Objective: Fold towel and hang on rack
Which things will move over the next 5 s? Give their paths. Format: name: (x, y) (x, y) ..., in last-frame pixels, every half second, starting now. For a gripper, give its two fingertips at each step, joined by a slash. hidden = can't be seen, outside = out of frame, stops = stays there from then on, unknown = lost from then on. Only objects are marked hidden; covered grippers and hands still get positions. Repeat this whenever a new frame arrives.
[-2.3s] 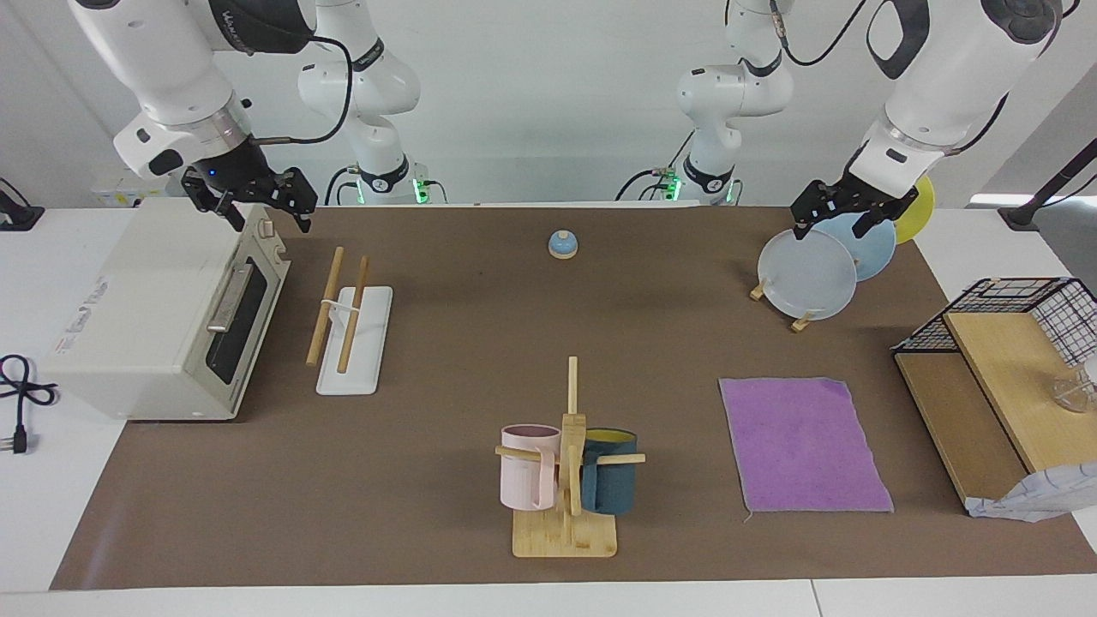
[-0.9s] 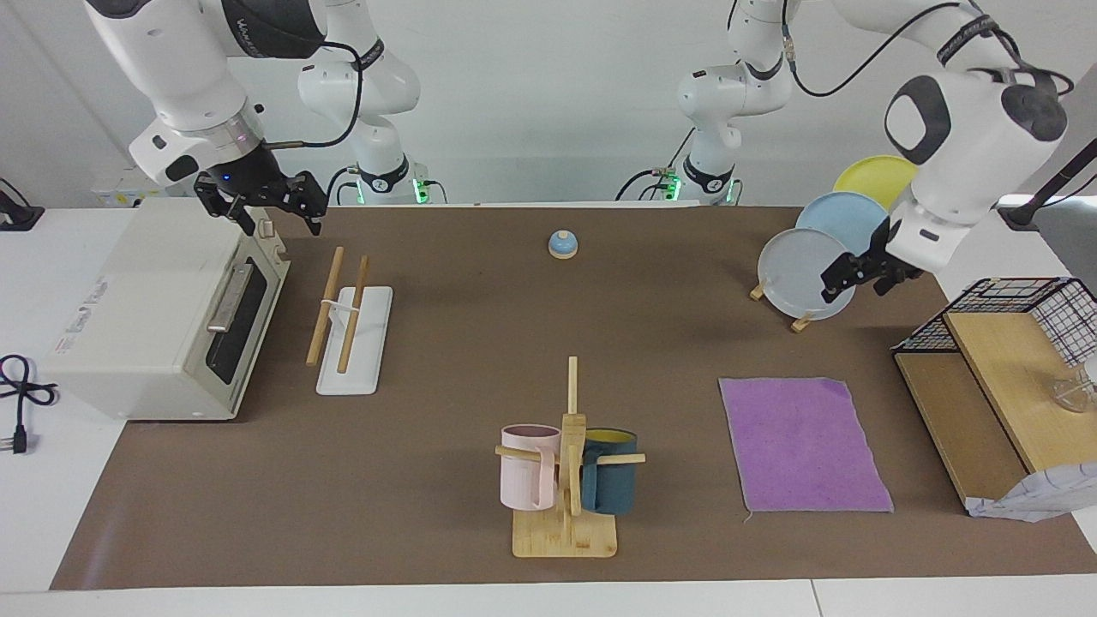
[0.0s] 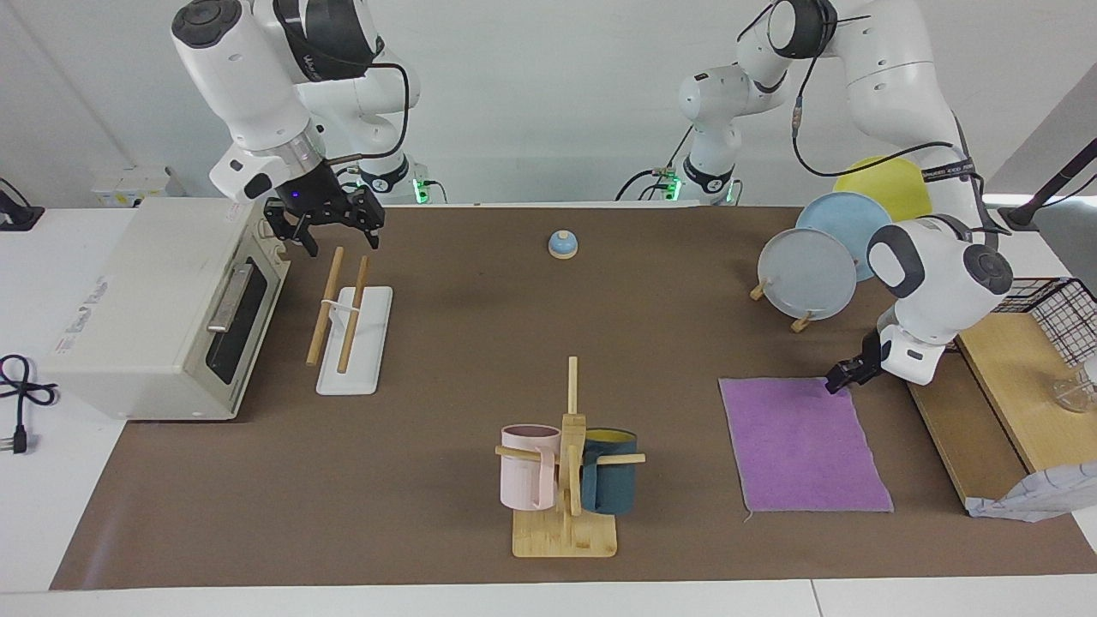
purple and gray towel: (802, 444) (802, 444) (802, 444) (802, 444) (802, 444) (802, 444) (782, 445) (756, 441) (748, 438) stops
robot's left gripper: (832, 391)/(859, 382) (827, 390)/(849, 380) (833, 390)/(846, 384) (838, 392)/(850, 387) (842, 390)/(843, 389) (843, 393)/(843, 392) (748, 384)/(749, 385) (714, 381)/(718, 382) (736, 370)/(771, 372) (753, 398)/(792, 401) (741, 405)/(775, 408)
robot's right gripper: (317, 252)/(373, 245) (333, 251)/(389, 242) (333, 251)/(389, 242) (335, 251)/(390, 242) (335, 251)/(390, 242) (340, 250)/(396, 241) (340, 250)/(396, 241) (340, 251)/(396, 242) (340, 251)/(396, 242) (349, 252)/(404, 243) (354, 251)/(409, 242)

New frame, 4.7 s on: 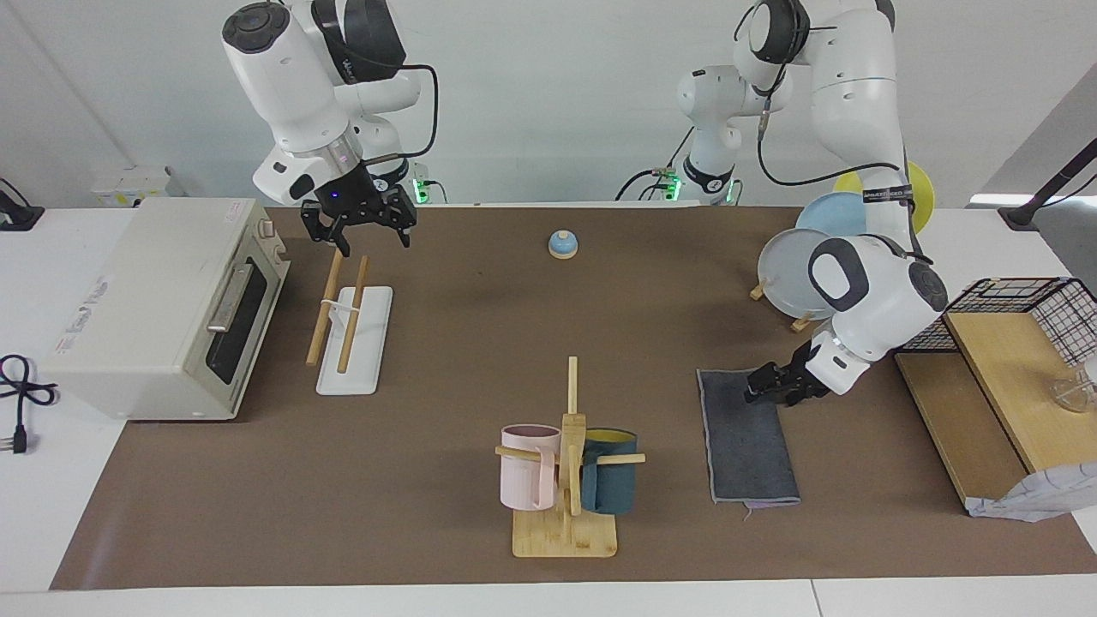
purple and gray towel: (747, 437) (747, 437) (747, 436) (753, 434) (714, 369) (688, 327) (654, 300) (640, 292) stops
robot's left gripper: (750, 401)/(788, 404) (742, 407)/(770, 409) (754, 410)/(755, 410) (759, 403)/(760, 403) (728, 349)/(728, 348) (696, 305)/(695, 304) (671, 279)/(670, 278) (650, 273)/(649, 272) stops
robot's right gripper: (350, 252)/(405, 243) (354, 251)/(409, 242) (353, 251)/(408, 242) (407, 241)/(454, 239) (475, 221)/(496, 240) (542, 204)/(549, 232) (591, 221)/(590, 256) (628, 218)/(629, 251) (622, 237)/(620, 272) (623, 238)/(623, 271) (606, 252)/(603, 286)

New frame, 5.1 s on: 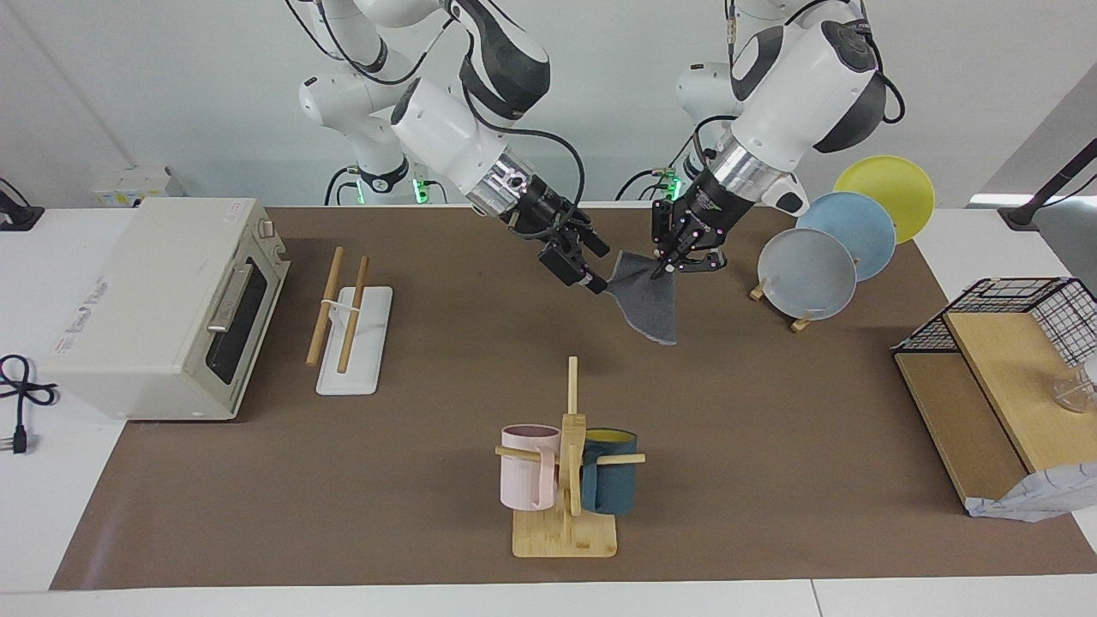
purple and gray towel: (644, 297) (643, 297) (646, 297) (645, 297) (644, 299) (632, 316) (588, 308) (459, 289) (402, 296) (363, 292) (356, 293)
robot's left gripper: (656, 275)/(655, 275) (656, 275)/(655, 274) (657, 276)/(655, 275) (657, 276)/(656, 275) (657, 276)/(656, 275) (679, 288)/(654, 260) (741, 309)/(713, 264) (796, 314)/(795, 280) (806, 295)/(845, 278) (809, 252)/(862, 244) (804, 224)/(858, 217)
robot's right gripper: (606, 254)/(603, 287) (626, 243)/(623, 277) (631, 258)/(628, 294) (637, 274)/(637, 285) (640, 277)/(640, 278) (639, 274)/(639, 275) (568, 279)/(569, 279) (451, 258)/(452, 258) (373, 268)/(375, 268) (335, 268)/(336, 268) (315, 275)/(316, 274)

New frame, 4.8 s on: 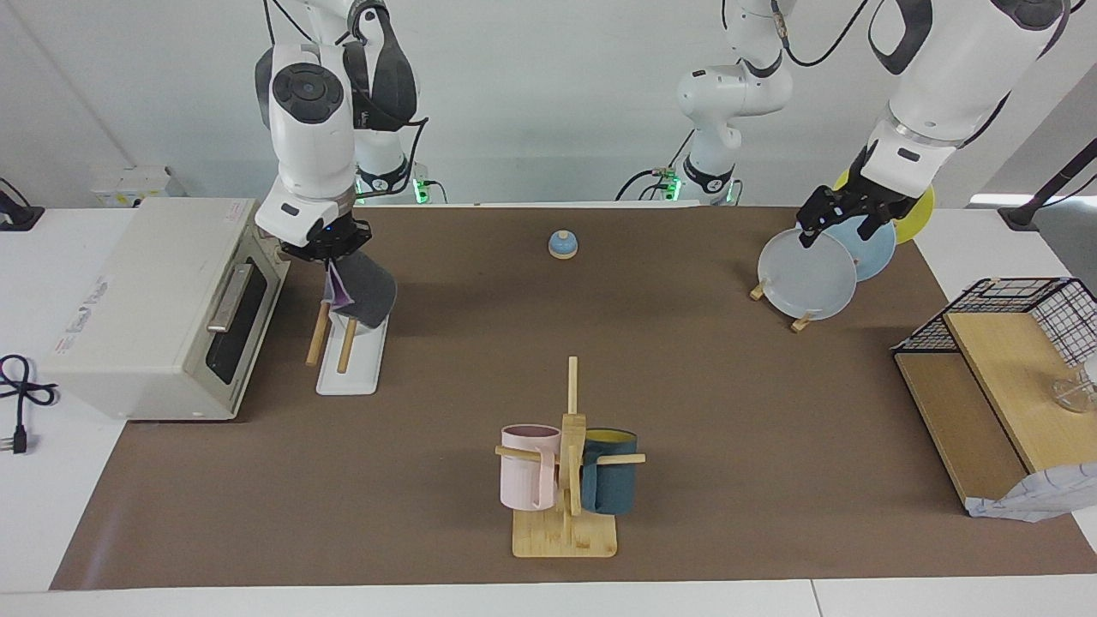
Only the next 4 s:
robot's right gripper: (323, 268)/(324, 267) (301, 276)/(302, 275) (289, 274)/(306, 270) (262, 266)/(319, 254) (224, 213)/(290, 209) (224, 227)/(290, 225) (223, 226)/(289, 224) stops

